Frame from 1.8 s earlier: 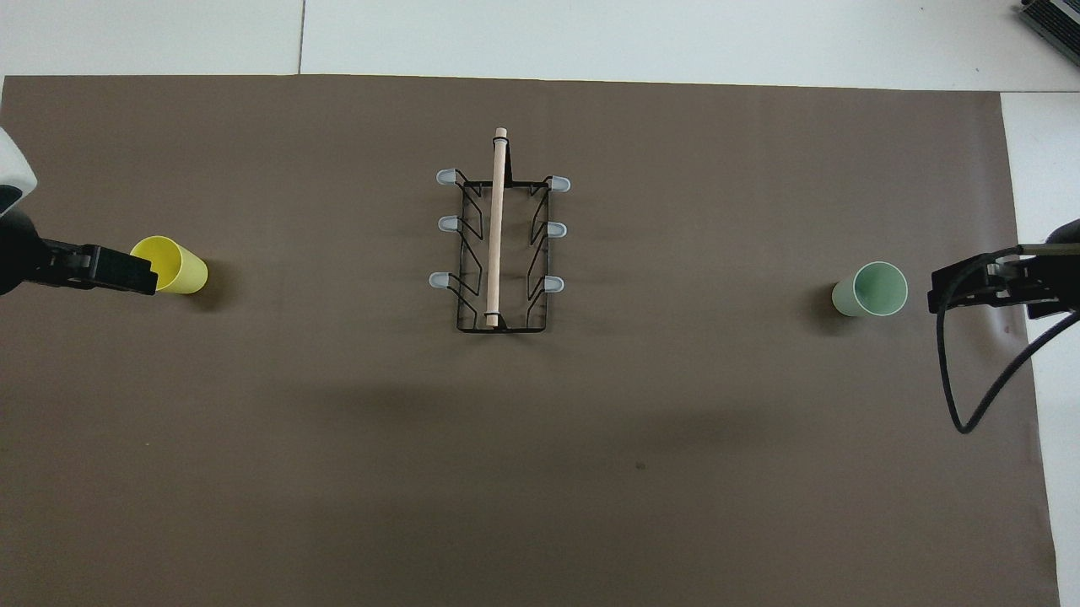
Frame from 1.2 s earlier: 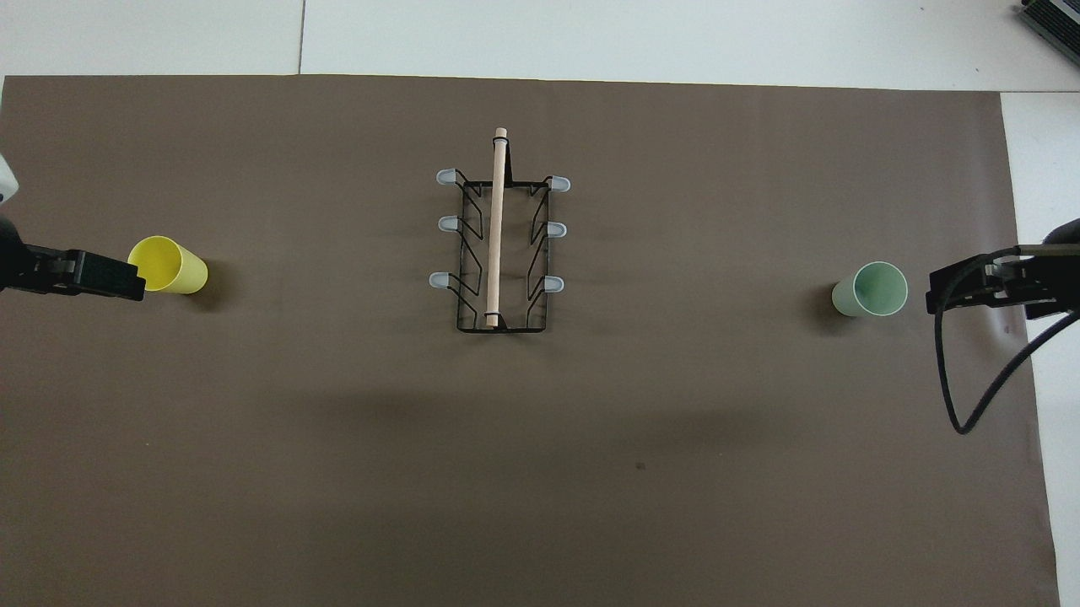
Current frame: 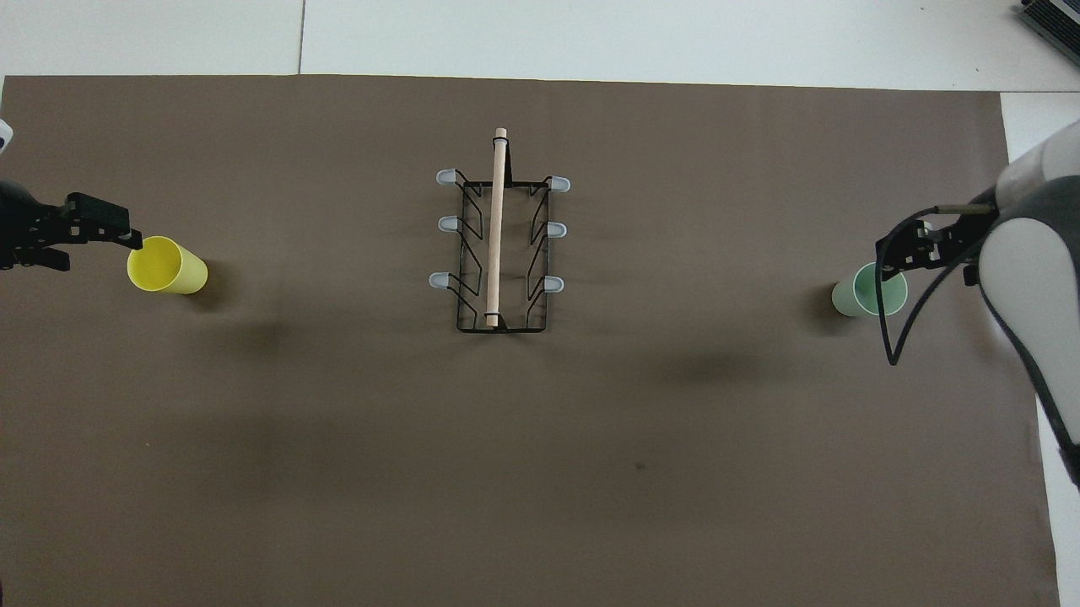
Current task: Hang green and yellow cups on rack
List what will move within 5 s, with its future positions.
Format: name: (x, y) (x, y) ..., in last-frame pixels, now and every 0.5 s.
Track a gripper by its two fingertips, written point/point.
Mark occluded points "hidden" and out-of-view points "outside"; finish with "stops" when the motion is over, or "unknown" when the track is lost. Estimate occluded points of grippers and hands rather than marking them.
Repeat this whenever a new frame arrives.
yellow cup: (167, 266) (167, 266) (167, 266) (167, 266) (167, 266) (167, 266) (168, 268) (172, 267) (179, 259) (188, 243) (185, 225)
pale green cup: (871, 290) (871, 290) (871, 290) (871, 290) (871, 290) (871, 290) (875, 286) (866, 270) hidden (763, 224) (722, 214)
robot's left gripper: (132, 240)/(64, 261) (122, 208)/(71, 248) (117, 193)/(93, 251) (103, 191)/(96, 251) (107, 219)/(100, 278) (127, 239)/(127, 296) (164, 253)/(167, 310) (169, 244)/(177, 302) (187, 235)/(197, 291) (210, 229)/(216, 270) (204, 198)/(207, 245)
robot's right gripper: (965, 276)/(884, 272) (888, 220)/(821, 229) (849, 241)/(815, 292) (843, 266)/(839, 325) (849, 265)/(855, 322) (857, 259)/(866, 316) (868, 264)/(875, 308) (868, 246)/(868, 290) (833, 244)/(816, 290) (814, 217)/(785, 260) (751, 195)/(716, 233)

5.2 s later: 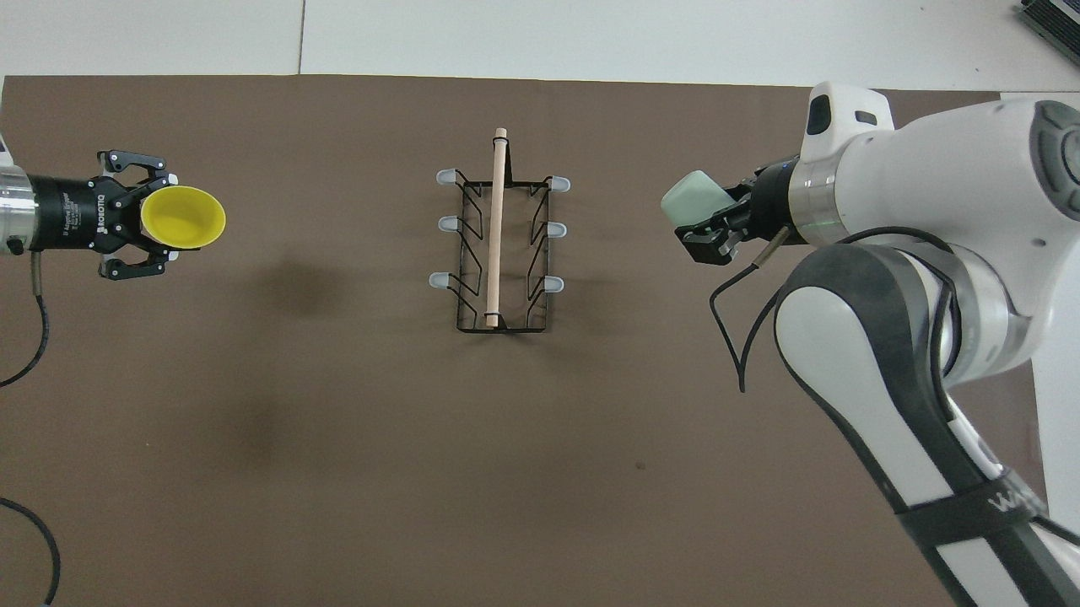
yellow cup: (182, 217) (245, 230) (324, 239) (351, 235) (361, 226) (384, 241) (405, 268) (422, 277) (439, 281) stops
pale green cup: (697, 207) (650, 205) (610, 233) (572, 255) (558, 262) (556, 267) (553, 275) (551, 286) stops
robot's left gripper: (193, 192)/(193, 242) (245, 200)/(233, 251) (316, 203)/(291, 250) (362, 203)/(327, 240) (377, 187)/(338, 222) (396, 218)/(355, 250) (418, 241)/(378, 271) (436, 247)/(395, 277) (456, 239)/(399, 284) (411, 206)/(348, 252) (330, 157)/(265, 198)
robot's right gripper: (720, 199)/(684, 234) (665, 190)/(629, 221) (627, 213)/(592, 244) (575, 245)/(540, 277) (570, 239)/(535, 275) (567, 249)/(533, 285) (560, 254)/(528, 290) (555, 262)/(525, 298) (575, 242)/(532, 292) (649, 208)/(594, 260) (752, 185)/(710, 250)

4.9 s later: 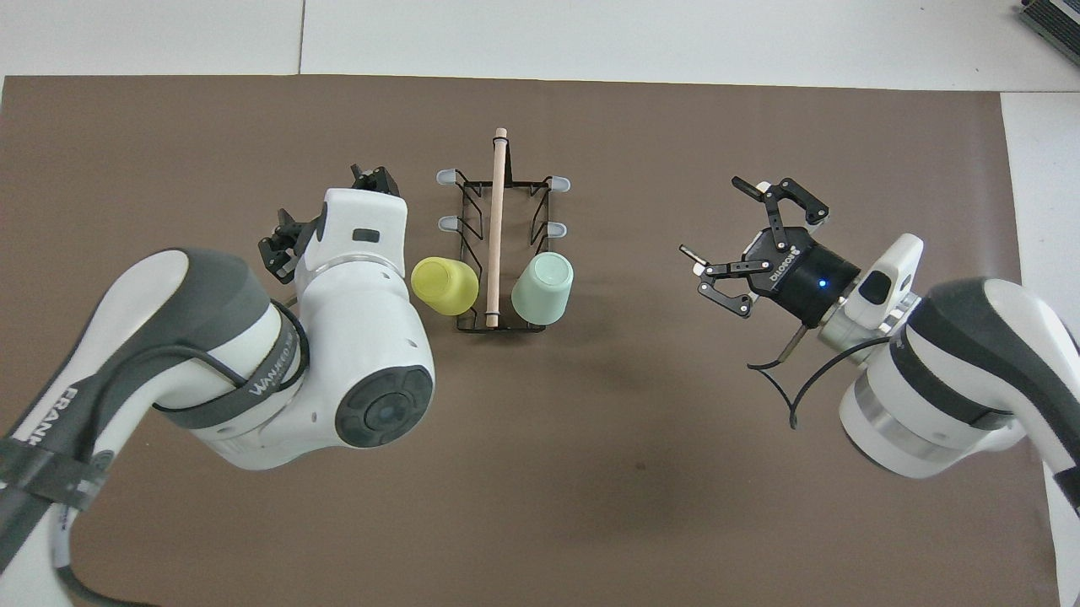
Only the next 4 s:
robot's left gripper: (354, 173)/(289, 214) (262, 134)/(199, 174) (224, 124)/(167, 170) (207, 113)/(146, 161) (192, 141)/(120, 175) (172, 203)/(91, 218) (156, 262)/(65, 260) (137, 278)/(40, 273) (150, 286)/(56, 281)
robot's right gripper: (728, 185)/(680, 246) (804, 204)/(780, 270) (869, 207)/(846, 273) (942, 213)/(900, 277) (980, 268)/(899, 294) (1050, 323)/(960, 315) (1046, 334)/(953, 328) (1056, 336)/(960, 330) (1056, 327)/(960, 322)

